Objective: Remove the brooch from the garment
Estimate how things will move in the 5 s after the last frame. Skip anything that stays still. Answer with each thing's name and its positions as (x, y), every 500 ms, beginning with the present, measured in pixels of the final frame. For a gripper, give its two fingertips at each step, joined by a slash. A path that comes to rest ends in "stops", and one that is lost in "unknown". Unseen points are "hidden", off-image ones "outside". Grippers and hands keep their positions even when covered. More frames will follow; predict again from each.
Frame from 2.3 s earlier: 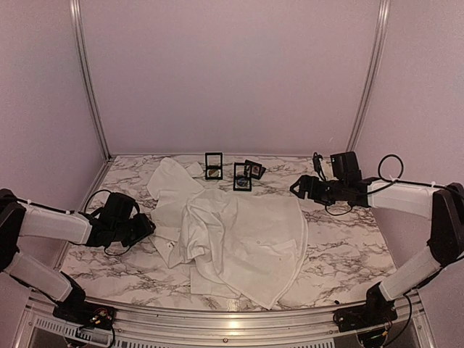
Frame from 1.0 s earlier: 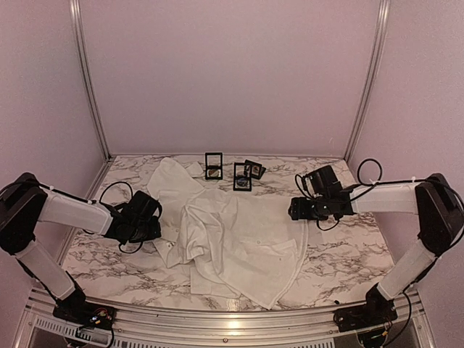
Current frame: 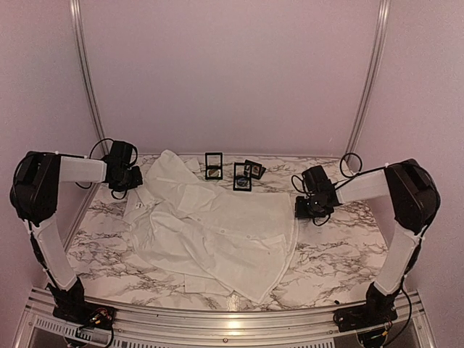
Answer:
white button-up shirt: (214, 226) (214, 226) (214, 226) (214, 226) (214, 226) (213, 226) (208, 220) (203, 211) (205, 221) (207, 234) (206, 235)
left gripper: (141, 184)/(141, 182) (141, 177)/(140, 172) (139, 172)/(138, 165) (133, 175)/(130, 169) (132, 180)/(129, 174) (132, 181)/(129, 176) (133, 184)/(130, 179) (132, 188)/(129, 182) (128, 198)/(125, 192) (133, 214)/(129, 209) (130, 241)/(126, 236)
right gripper: (296, 217)/(296, 214) (267, 231)/(266, 222) (210, 285)/(206, 269) (193, 301)/(189, 284) (191, 297)/(188, 286) (175, 279)/(174, 275) (142, 212)/(143, 209) (127, 159)/(127, 155) (133, 212)/(133, 208) (164, 287)/(165, 283) (190, 279)/(193, 273)

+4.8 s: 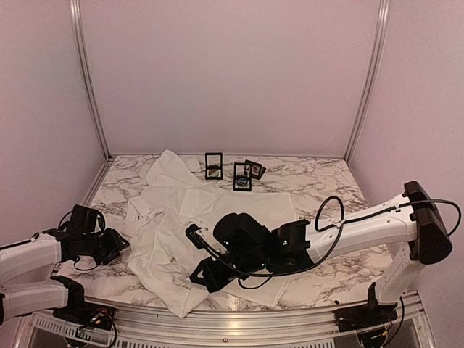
left gripper: (130, 245)/(127, 240) (128, 232)/(125, 226) (126, 224)/(124, 220) (124, 217)/(122, 214) (121, 214)/(121, 211) (120, 207)/(119, 202) (133, 223)/(130, 217) (145, 251)/(141, 245) (150, 267)/(146, 261) (148, 271)/(144, 266) (145, 280)/(144, 278)
right gripper: (190, 280)/(193, 273) (191, 279)/(194, 273) (201, 297)/(203, 292) (211, 318)/(213, 314) (214, 332)/(215, 328) (217, 337)/(220, 330) (215, 345)/(220, 336) outside outside outside outside

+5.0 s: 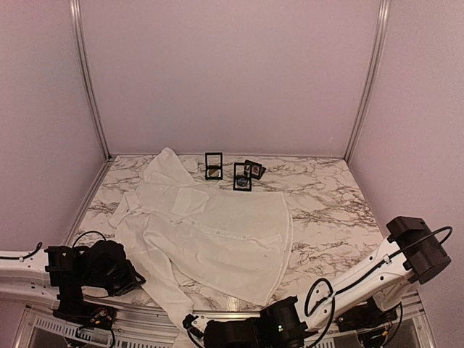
white button-up shirt: (201, 234) (202, 236) (203, 241) (204, 244) (204, 245) (204, 244) (204, 241) (204, 241) stops
left gripper: (146, 281)/(144, 279) (139, 256)/(139, 253) (133, 262)/(132, 259) (130, 266)/(129, 263) (131, 266)/(129, 263) (132, 265)/(130, 262) (132, 264)/(130, 261) (132, 263)/(131, 260) (133, 253)/(131, 250) (130, 231)/(128, 226) (125, 231)/(122, 226)
right gripper: outside (219, 330)/(220, 326) outside (261, 312)/(262, 307) (257, 316)/(258, 310) (257, 312)/(258, 307) (264, 305)/(264, 301) (261, 311)/(261, 307) outside (236, 297)/(241, 290) (252, 293)/(256, 286)

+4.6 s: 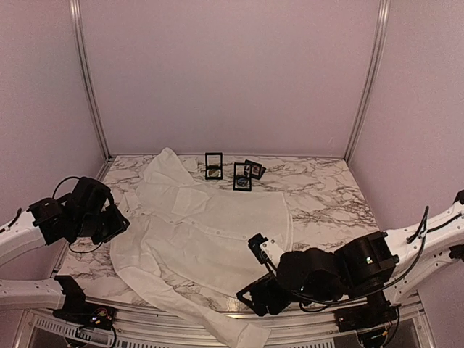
white button-up shirt: (201, 243) (201, 243) (201, 243) (199, 244) (196, 246) (192, 249) (191, 252) stops
left gripper: (130, 224)/(128, 220) (123, 234)/(120, 229) (119, 241)/(117, 236) (116, 242)/(115, 239) (109, 241)/(108, 238) (103, 238)/(102, 235) (105, 224)/(102, 218) (127, 192)/(124, 186) (146, 190)/(144, 184) (151, 189)/(149, 185) (144, 190)/(143, 187)
right gripper: (236, 297)/(241, 290) (258, 292)/(261, 285) (266, 291)/(267, 284) (265, 295)/(265, 289) (270, 303)/(270, 299) (273, 306)/(272, 302) (266, 274)/(268, 267) (285, 217)/(286, 210) (275, 206)/(275, 200) (271, 207)/(271, 203) (269, 207)/(269, 204)

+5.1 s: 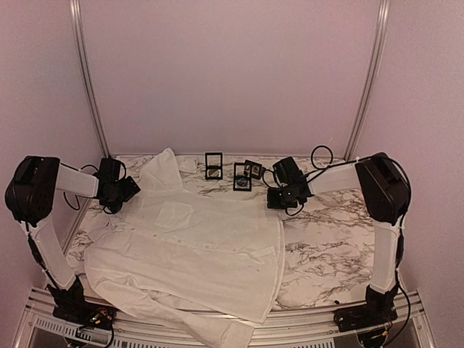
white button-up shirt: (186, 251) (180, 249) (177, 247) (174, 246) stops
left gripper: (141, 190)/(139, 188) (131, 189)/(129, 187) (131, 181)/(129, 177) (132, 172)/(129, 167) (139, 166)/(136, 160) (159, 163)/(156, 158) (172, 157)/(168, 153) (169, 150)/(166, 146) (166, 146)/(163, 143) (164, 143)/(160, 140) (164, 139)/(160, 136)
right gripper: (268, 207)/(268, 204) (262, 201)/(262, 198) (261, 197)/(261, 193) (259, 193)/(259, 187) (260, 186)/(261, 180) (269, 173)/(270, 168) (275, 164)/(277, 159) (279, 157)/(282, 154) (286, 149)/(289, 145) (293, 142)/(296, 138) (297, 139)/(300, 136)

